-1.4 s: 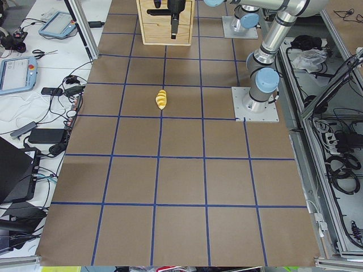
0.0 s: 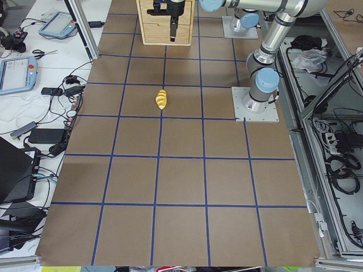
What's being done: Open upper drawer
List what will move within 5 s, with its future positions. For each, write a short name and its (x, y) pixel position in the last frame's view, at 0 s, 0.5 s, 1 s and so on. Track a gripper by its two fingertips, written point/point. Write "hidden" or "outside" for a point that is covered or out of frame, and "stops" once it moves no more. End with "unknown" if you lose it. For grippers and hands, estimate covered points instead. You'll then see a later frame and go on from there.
black robot gripper: (172, 41)/(172, 40) (170, 38)/(171, 36) (167, 35)/(170, 32) (166, 31)/(169, 28) (166, 26)/(169, 23) (167, 24)/(170, 21) (167, 24)/(171, 22) (168, 25)/(172, 22) (168, 25)/(171, 23) stops

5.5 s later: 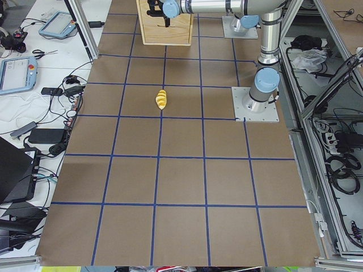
wooden drawer with black handle: (165, 7) (165, 8) (165, 8) (165, 9) (165, 10) (165, 11) (165, 12) (165, 14) (165, 15) (164, 17) (164, 19)
black robot gripper: (167, 27)/(168, 26) (166, 28)/(168, 27) (166, 30)/(167, 28) (165, 31)/(166, 30) (165, 32)/(166, 31) (165, 34)/(166, 32) (164, 35)/(165, 33) (163, 36)/(163, 35) (162, 38)/(162, 36) (161, 39)/(160, 37) (160, 41)/(159, 39)

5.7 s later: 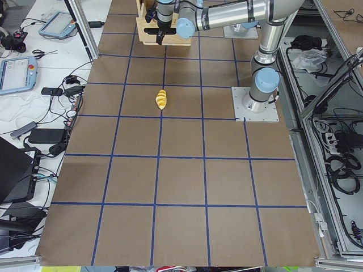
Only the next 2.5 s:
black robot gripper: (159, 45)/(158, 42) (159, 44)/(157, 42) (160, 43)/(158, 40) (164, 40)/(163, 38) (168, 39)/(168, 37) (170, 41)/(170, 39)

